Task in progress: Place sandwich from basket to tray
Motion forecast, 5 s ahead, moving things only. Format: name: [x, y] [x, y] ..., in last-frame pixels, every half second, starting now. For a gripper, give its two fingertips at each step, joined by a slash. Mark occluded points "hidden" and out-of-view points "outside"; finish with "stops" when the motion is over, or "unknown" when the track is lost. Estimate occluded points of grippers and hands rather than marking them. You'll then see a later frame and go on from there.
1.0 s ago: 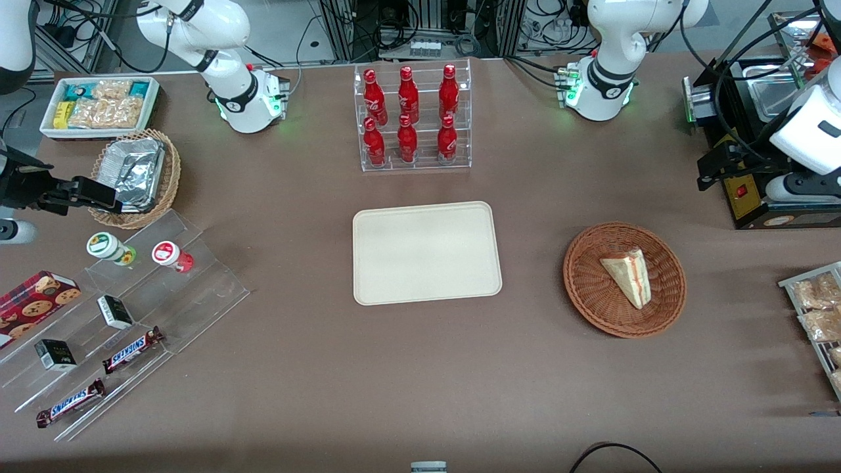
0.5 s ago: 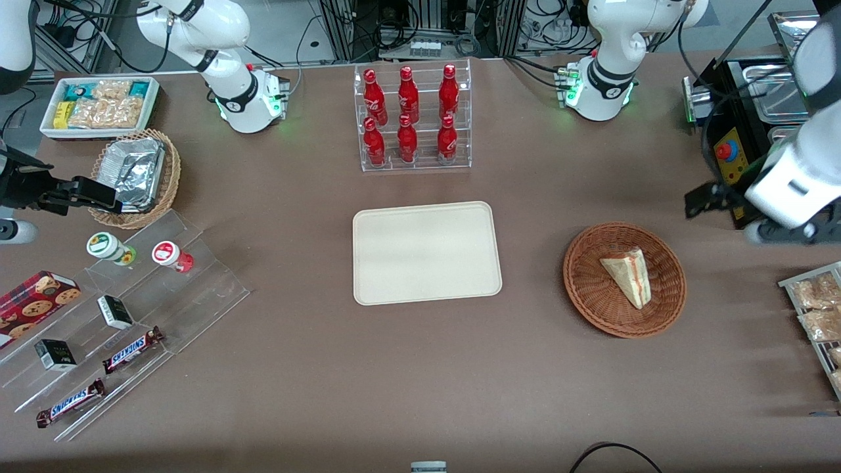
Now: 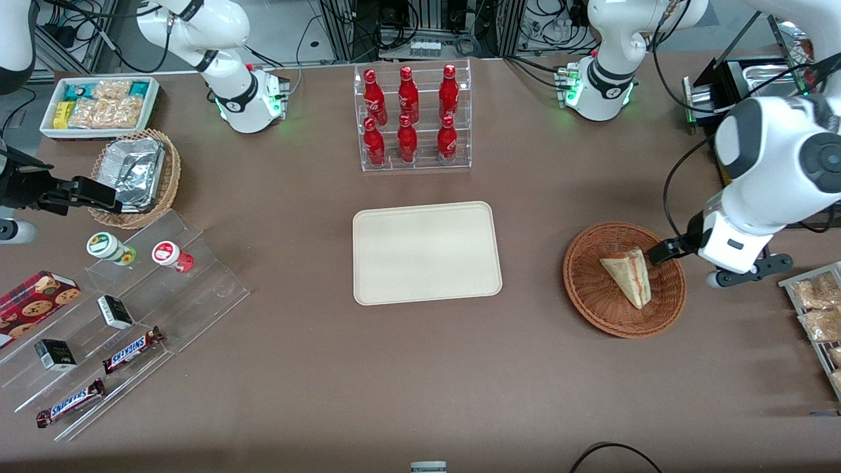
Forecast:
triangular wrapped sandwich: [629, 276] [629, 276] [629, 276] [629, 276] [629, 276] [633, 281] [578, 275] [505, 269] [448, 261] [432, 254] [428, 250]
gripper: [655, 260]/[696, 248] [636, 266]/[670, 251] [626, 268]/[658, 253] [618, 273]/[649, 259] [620, 273]/[637, 265] [629, 273]/[637, 269] [595, 264]/[602, 263] [491, 252]/[498, 251] [444, 248]/[450, 248] [427, 240]/[433, 240] [422, 239]/[434, 239]

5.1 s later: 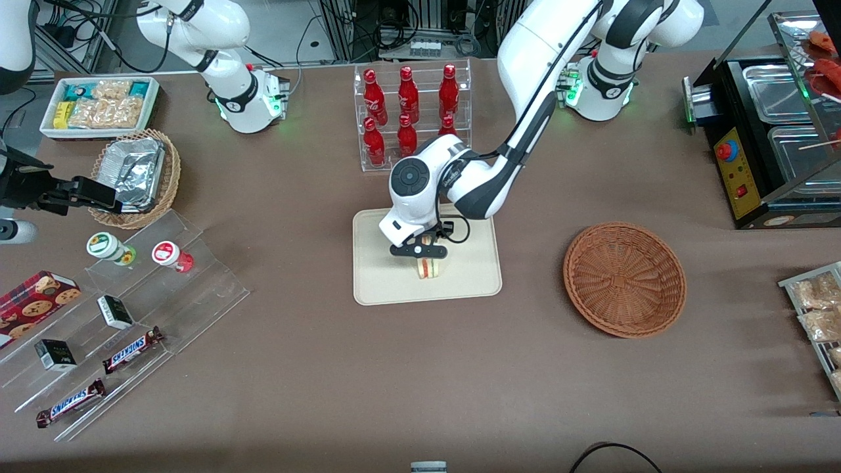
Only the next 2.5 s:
gripper: [419, 238]/[436, 239] [408, 242]/[444, 243] [454, 235]/[497, 229] [547, 213]/[597, 206] [634, 190]/[687, 190] [685, 188]/[739, 187]

